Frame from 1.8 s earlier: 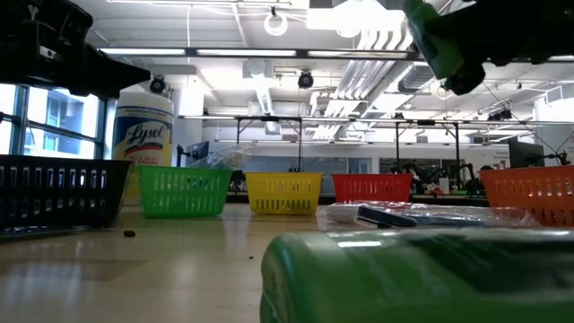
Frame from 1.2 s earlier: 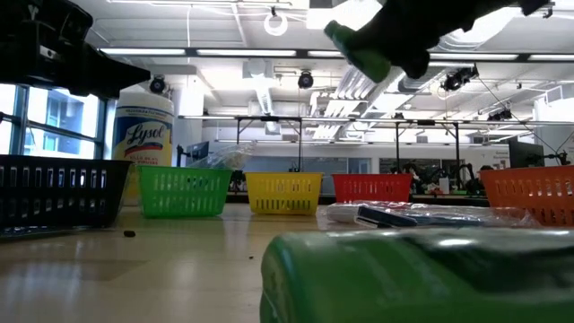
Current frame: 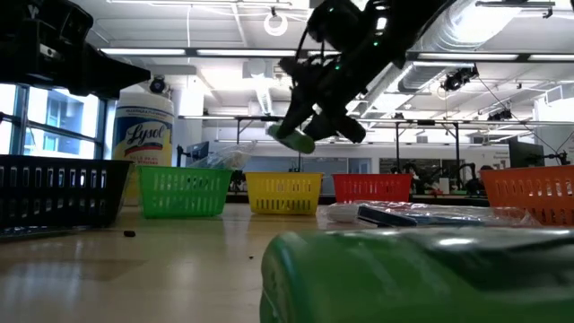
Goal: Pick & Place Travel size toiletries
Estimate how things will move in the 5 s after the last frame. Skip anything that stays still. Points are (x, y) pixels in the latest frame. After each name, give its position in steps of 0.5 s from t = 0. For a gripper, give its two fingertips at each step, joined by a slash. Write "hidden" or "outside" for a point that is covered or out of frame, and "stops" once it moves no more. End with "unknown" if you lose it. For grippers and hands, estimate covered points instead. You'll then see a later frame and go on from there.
small green travel bottle: (291, 138) (286, 153) (283, 166) (280, 174) (278, 183) (278, 188) stops
robot's left gripper: (147, 81)/(147, 81) (147, 81)/(147, 81) (147, 81)/(147, 81) (146, 81)/(146, 81) (146, 80)/(146, 80) (145, 81)/(145, 81) (145, 83)/(145, 83) (146, 88)/(146, 88) (144, 97)/(144, 97) (147, 91)/(147, 91) (147, 93)/(147, 93)
robot's right gripper: (279, 136)/(289, 145) (274, 156)/(286, 162) (272, 170)/(285, 176) (270, 173)/(283, 179) (268, 173)/(284, 181) (267, 147)/(281, 156) (272, 35)/(277, 42) outside outside (471, 19)/(471, 20) (466, 30)/(466, 30)

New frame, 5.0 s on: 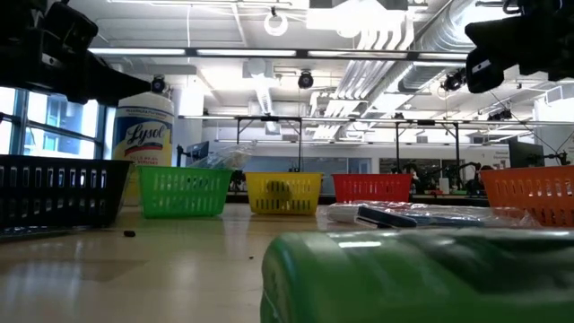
robot's left gripper: (147, 93)/(147, 93) (148, 87)/(148, 87) (149, 77)/(149, 77) (148, 75)/(148, 75) (149, 76)/(149, 76) (149, 76)/(149, 76) (140, 51)/(140, 51) (141, 57)/(141, 57) (141, 63)/(141, 63) (143, 69)/(143, 69) (186, 80)/(186, 80)
robot's right gripper: (466, 30)/(466, 30) (462, 23)/(462, 24) (458, 36)/(457, 36) (452, 47)/(452, 47) (450, 49)/(450, 49) (450, 43)/(450, 44) (450, 45)/(450, 46) (444, 60)/(444, 60) (449, 56)/(449, 56) (439, 60)/(439, 60) (435, 56)/(435, 56)

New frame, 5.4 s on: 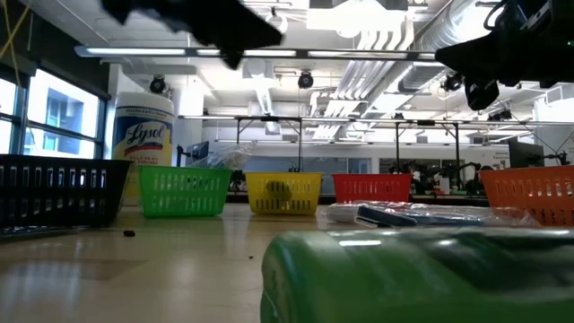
blue toothbrush in clear wrapper: (418, 214) (418, 214) (418, 214) (419, 215) (422, 216) (404, 212) (367, 127) (261, 43) (177, 38) (134, 60) (127, 60)
robot's left gripper: (281, 41)/(281, 41) (380, 117)/(378, 113) (402, 188)/(401, 191) (393, 201)/(390, 207) (399, 225)/(397, 233) (393, 225)/(393, 227) (357, 136)/(356, 136) (264, 34)/(262, 33) (163, 29)/(162, 28) (129, 59)/(127, 58) (131, 67)/(129, 66)

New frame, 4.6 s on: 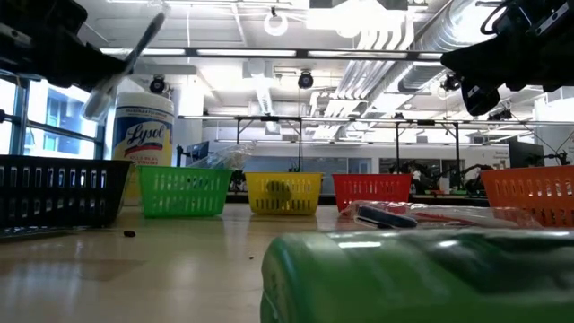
blue toothbrush in clear wrapper: (126, 65) (127, 59) (136, 59) (153, 57) (181, 80) (199, 117) (204, 150) (202, 165) stops
robot's left gripper: (129, 67)/(127, 66) (131, 65)/(129, 64) (139, 61)/(138, 60) (157, 58)/(156, 57) (186, 86)/(185, 86) (200, 127)/(199, 127) (201, 154)/(200, 154) (201, 164)/(196, 166) (210, 140)/(199, 142) (202, 84)/(195, 77) (155, 47)/(154, 47)
robot's right gripper: (441, 61)/(441, 61) (441, 61)/(441, 61) (441, 59)/(441, 59) (441, 47)/(441, 47) (442, 42)/(441, 42) (442, 41)/(442, 41) (442, 41)/(442, 42) (441, 45)/(441, 45) (441, 45)/(441, 45) (441, 46)/(441, 46) (440, 55)/(439, 55)

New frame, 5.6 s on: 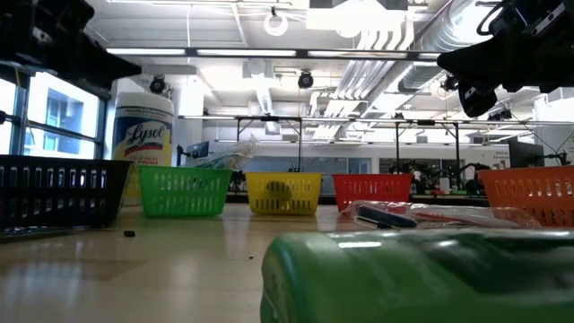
robot's left gripper: (139, 72)/(139, 72) (139, 96)/(139, 96) (134, 97)/(134, 97) (134, 99)/(134, 99) (133, 100)/(133, 100) (133, 100)/(133, 100) (133, 107)/(133, 107) (138, 94)/(138, 94) (139, 87)/(139, 87) (139, 68)/(139, 68) (140, 69)/(140, 69)

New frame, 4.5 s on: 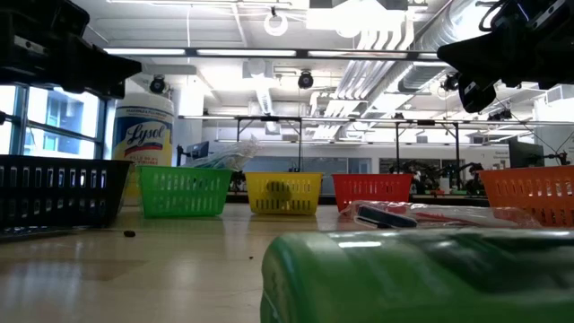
robot's left gripper: (139, 68)/(139, 68) (140, 69)/(140, 69) (140, 67)/(140, 67) (140, 66)/(140, 66) (140, 68)/(140, 68) (140, 68)/(140, 68) (137, 61)/(137, 61) (143, 22)/(143, 22) (157, 9)/(157, 9) (217, 44)/(216, 43) (340, 74)/(324, 75)
robot's right gripper: (437, 53)/(437, 53) (438, 52)/(438, 52) (439, 51)/(439, 52) (440, 51)/(440, 52) (415, 60)/(415, 60) (405, 57)/(405, 58) (404, 54)/(404, 54) (406, 66)/(406, 66) (413, 61)/(412, 62) (409, 42)/(408, 42) (409, 45)/(409, 46)

